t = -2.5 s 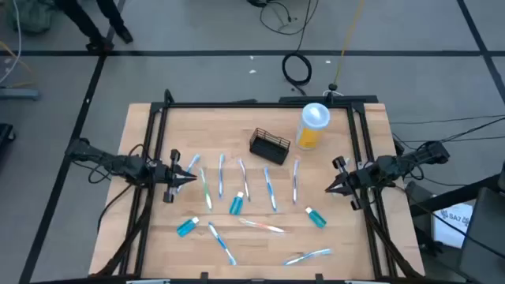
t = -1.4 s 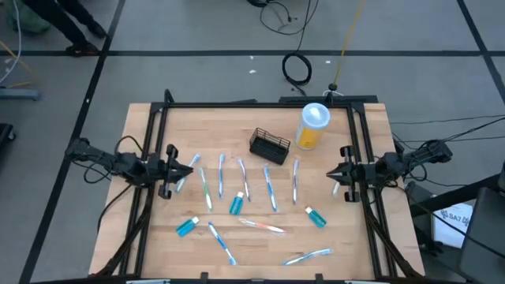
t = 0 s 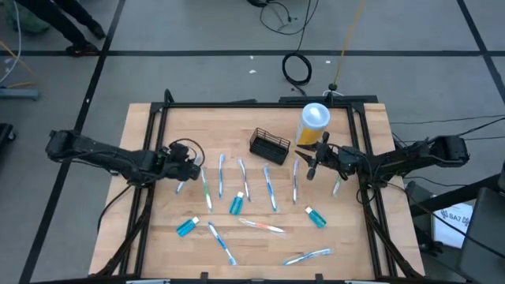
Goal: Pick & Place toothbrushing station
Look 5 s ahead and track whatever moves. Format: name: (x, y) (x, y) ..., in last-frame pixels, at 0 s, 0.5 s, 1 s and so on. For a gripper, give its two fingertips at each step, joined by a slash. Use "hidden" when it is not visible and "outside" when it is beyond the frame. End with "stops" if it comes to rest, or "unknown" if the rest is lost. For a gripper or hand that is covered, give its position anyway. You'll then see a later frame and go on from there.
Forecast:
blue toothbrush: (187, 174) (187, 174) (187, 174) (194, 169) (201, 165) (217, 154) (232, 144) (247, 135) (260, 127) stops
robot's left gripper: (189, 156)/(195, 159) (188, 160)/(194, 163) (190, 162)/(193, 163) (195, 163)/(196, 163) (210, 151)/(210, 151) (229, 145)/(229, 145) (239, 139)/(239, 139) (254, 129)/(254, 129) (267, 117)/(267, 117) stops

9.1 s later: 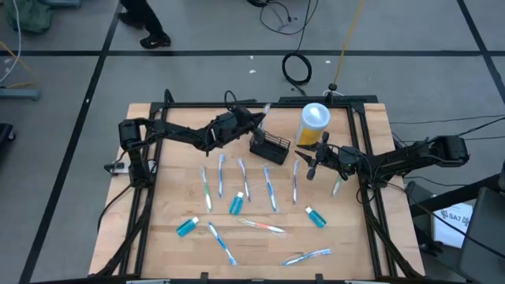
blue toothbrush: (262, 121) (260, 125) (257, 129) (255, 132) (257, 131) (261, 131) stops
robot's left gripper: (264, 113)/(265, 113) (262, 113)/(262, 114) (259, 119)/(259, 120) (256, 123)/(257, 124) (251, 123)/(256, 127) (234, 120)/(242, 128) (204, 128)/(211, 135) (214, 147)/(218, 154) stops
robot's right gripper: (295, 150)/(296, 146) (295, 150)/(296, 146) (295, 150)/(296, 146) (295, 150)/(296, 146) (295, 150)/(296, 146) (295, 150)/(296, 146) (295, 147)/(297, 142) (294, 148)/(297, 141) (291, 156)/(293, 148) (290, 160)/(292, 152) (282, 175)/(283, 166)

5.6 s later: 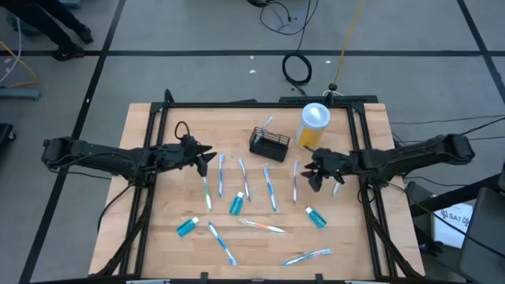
green and white toothbrush: (340, 178) (340, 178) (341, 178) (342, 178) (342, 177) (341, 180) (338, 185) (338, 186) (338, 186) (337, 184) (325, 179)
robot's right gripper: (303, 173)/(306, 167) (323, 168)/(330, 164) (337, 167)/(345, 164) (342, 170)/(350, 167) (345, 169)/(349, 168) (341, 169)/(341, 169) (326, 175)/(326, 175) (335, 171)/(337, 169) (329, 174)/(335, 168) (327, 173)/(330, 170) (310, 176)/(310, 176)

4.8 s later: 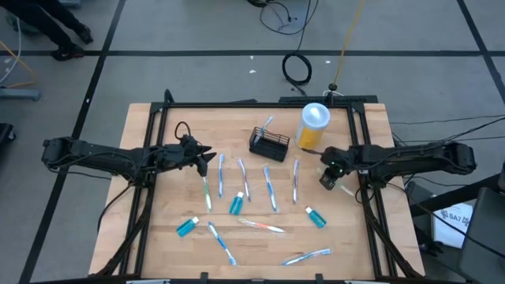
green and white toothbrush: (336, 182) (308, 173) (298, 159) (294, 147) (290, 136) (282, 135) (273, 137) (266, 138) stops
robot's right gripper: (323, 175)/(323, 175) (293, 168)/(293, 167) (286, 152)/(286, 151) (283, 127)/(283, 127) (279, 127)/(279, 127) (281, 125)/(281, 124) (278, 129)/(282, 124) (279, 127)/(284, 120) (258, 145)/(260, 133) (252, 148)/(254, 137) (256, 134)/(256, 131)

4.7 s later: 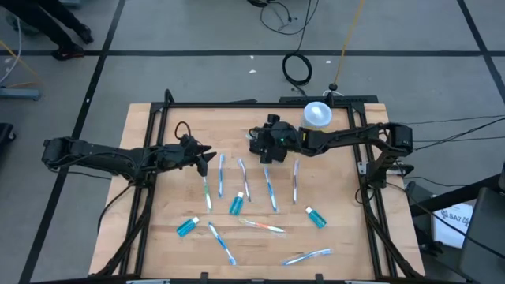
green and white toothbrush: (266, 138) (266, 133) (267, 129) (278, 129) (282, 130) (279, 131) (280, 133) (282, 133) (282, 133) (282, 138) (284, 144)
robot's right gripper: (252, 139)/(254, 131) (256, 132)/(256, 132) (261, 121)/(261, 121) (280, 121)/(280, 121) (275, 120)/(275, 120) (274, 121)/(274, 121) (278, 125)/(278, 125) (280, 127)/(280, 127) (281, 126)/(281, 126) (282, 133)/(282, 133) (285, 139)/(285, 139)

